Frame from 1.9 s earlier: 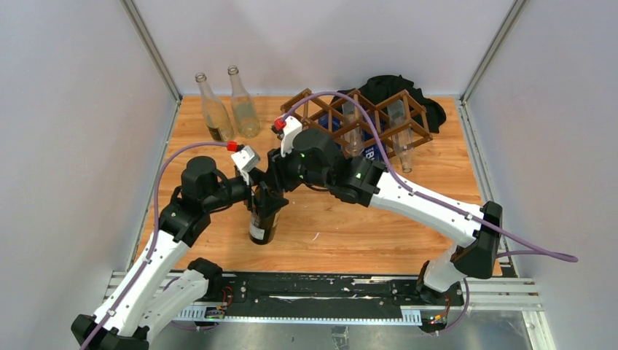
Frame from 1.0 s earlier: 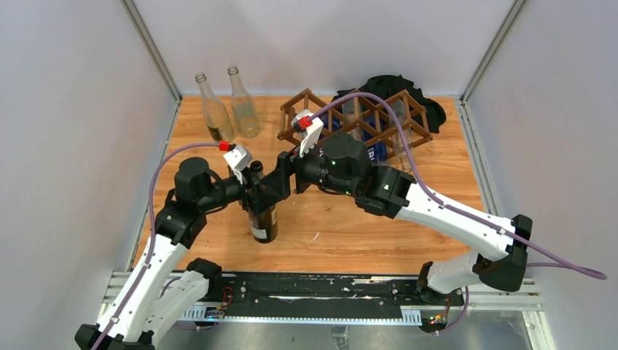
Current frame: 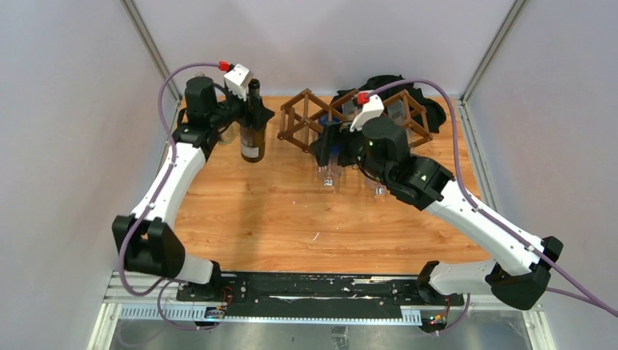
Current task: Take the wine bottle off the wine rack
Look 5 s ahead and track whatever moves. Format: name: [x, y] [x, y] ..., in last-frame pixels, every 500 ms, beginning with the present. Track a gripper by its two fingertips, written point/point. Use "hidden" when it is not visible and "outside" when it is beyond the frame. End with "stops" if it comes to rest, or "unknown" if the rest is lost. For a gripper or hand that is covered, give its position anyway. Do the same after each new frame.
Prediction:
dark wine bottle: [253, 126] [263, 114] [268, 108] [269, 107] [270, 116] [270, 122] stops
clear glass bottle: [352, 131] [352, 131] [352, 131] [352, 131] [352, 131] [352, 131] [352, 131] [352, 131] [353, 131] [354, 138] [356, 154]
robot's left gripper: [256, 100]/[274, 111] [268, 92]/[283, 100] [272, 85]/[287, 93] [272, 84]/[287, 92] [271, 95]/[286, 103] [263, 92]/[283, 103] [244, 101]/[266, 115] [233, 114]/[257, 131] [233, 121]/[256, 137] [234, 124]/[257, 140] [237, 125]/[259, 140]
robot's right gripper: [312, 144]/[341, 138] [332, 129]/[362, 130] [342, 125]/[372, 129] [344, 129]/[373, 133] [345, 136]/[374, 139] [344, 143]/[374, 146] [349, 154]/[376, 159] [340, 154]/[362, 160] [342, 158]/[352, 161] [347, 167]/[355, 170] [353, 182]/[361, 185]

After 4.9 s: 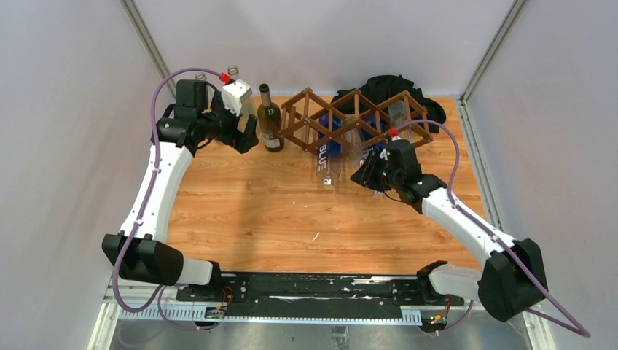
clear glass bottle: [355, 151] [359, 164] [359, 186] [329, 180] [281, 188] [269, 189] [263, 188] [255, 177] [239, 149] [233, 129] [238, 126]
robot's left gripper: [236, 125]/[258, 140] [238, 125]/[260, 141] [239, 128]/[260, 147] [254, 151]/[266, 180] [260, 174]/[266, 207] [262, 175]/[267, 208] [266, 184]/[269, 204] [268, 170]/[273, 188] [241, 133]/[254, 141] [234, 111]/[247, 117] [236, 109]/[249, 115]
robot's right gripper: [352, 178]/[359, 180] [361, 192]/[369, 194] [370, 209]/[378, 211] [341, 201]/[349, 202] [287, 200]/[295, 198] [275, 206]/[283, 203] [269, 205]/[280, 200] [287, 184]/[309, 177] [311, 173]/[336, 168] [339, 159]/[364, 160] [348, 154]/[374, 157]

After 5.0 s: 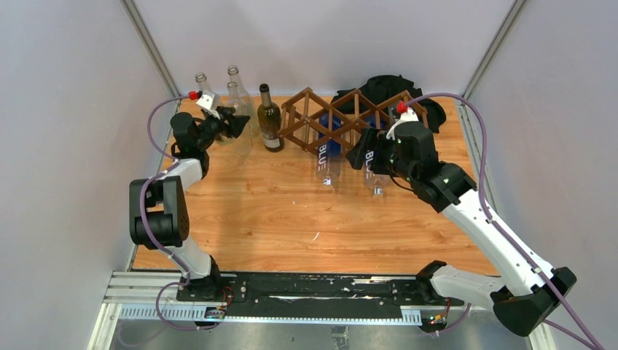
robot's left gripper: [236, 109]/[249, 115] [238, 109]/[250, 116] [240, 116]/[252, 122] [240, 113]/[252, 119] [239, 110]/[254, 119] [229, 108]/[248, 118] [220, 102]/[241, 114] [199, 115]/[224, 127] [191, 118]/[218, 130] [195, 119]/[221, 132] [202, 122]/[226, 136]
robot's right gripper: [348, 154]/[375, 157] [356, 153]/[382, 158] [360, 155]/[387, 160] [362, 153]/[389, 159] [367, 151]/[394, 158] [383, 152]/[410, 164] [408, 148]/[434, 165] [402, 145]/[421, 161] [397, 143]/[410, 156] [396, 143]/[407, 154] [395, 144]/[406, 154]

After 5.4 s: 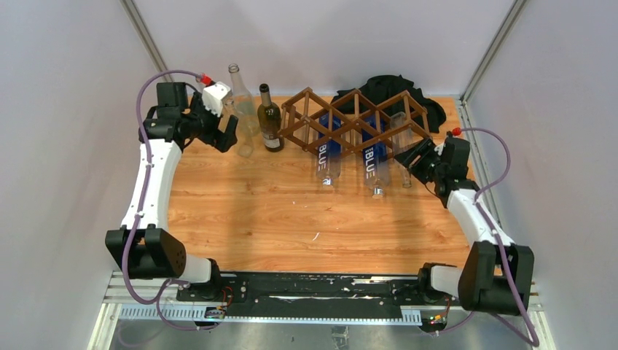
clear glass bottle: [402, 147] [404, 169] [399, 182] [357, 177] [295, 179] [265, 188] [261, 187] [266, 178] [278, 167] [285, 157] [287, 157]
robot's left gripper: [214, 124]/[237, 139] [242, 130]/[260, 151] [250, 132]/[266, 156] [255, 145]/[265, 173] [265, 162]/[266, 197] [267, 175]/[264, 207] [267, 181]/[264, 201] [271, 173]/[276, 193] [287, 147]/[296, 162] [297, 142]/[301, 155] [297, 140]/[300, 155]
robot's right gripper: [396, 157]/[407, 167] [398, 180]/[409, 191] [397, 194]/[406, 205] [364, 191]/[375, 198] [299, 190]/[312, 191] [260, 198]/[274, 197] [262, 195]/[281, 192] [308, 181]/[327, 177] [301, 191]/[318, 180] [276, 191]/[290, 173] [273, 191]/[279, 178]

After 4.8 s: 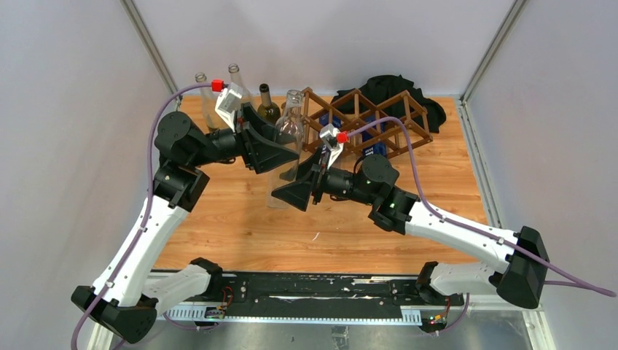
clear glass bottle: [287, 154] [289, 162] [290, 170] [291, 176] [275, 166] [240, 146] [229, 141] [222, 139] stops
robot's left gripper: [297, 140]/[299, 153] [294, 142]/[299, 164] [291, 134]/[296, 154] [291, 138]/[293, 145] [270, 132]/[275, 139] [234, 112]/[241, 117] [213, 110]/[220, 114] [213, 113]/[220, 116] [212, 115]/[221, 119] [198, 112]/[222, 123] [183, 98]/[211, 110]
robot's right gripper: [272, 190]/[280, 174] [280, 197]/[289, 183] [285, 206]/[295, 191] [288, 214]/[298, 198] [291, 212]/[308, 192] [303, 210]/[322, 195] [315, 196]/[337, 187] [320, 193]/[342, 186] [321, 192]/[347, 186] [320, 185]/[348, 183] [319, 170]/[344, 174]

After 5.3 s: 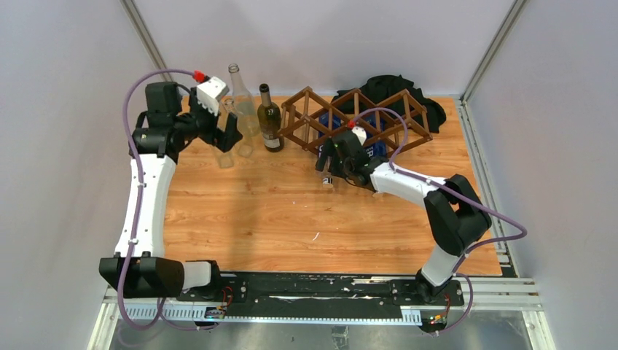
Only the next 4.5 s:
blue square bottle: [329, 151] [327, 149] [328, 152] [334, 168] [344, 182] [353, 201] [343, 207] [313, 205] [295, 201] [291, 201]
robot's left gripper: [218, 118]/[241, 135] [239, 146]/[258, 167] [244, 154]/[261, 176] [251, 158]/[265, 182] [265, 164]/[274, 189] [275, 164]/[282, 190] [284, 169]/[285, 201] [297, 188]/[296, 222] [298, 183]/[300, 216] [297, 188]/[299, 210]
robot's right gripper: [318, 164]/[341, 170] [316, 163]/[336, 170] [317, 166]/[334, 173] [328, 189]/[345, 194] [344, 201]/[360, 206] [361, 215]/[377, 220] [352, 213]/[370, 217] [314, 203]/[333, 204] [293, 197]/[311, 198] [292, 188]/[315, 189]

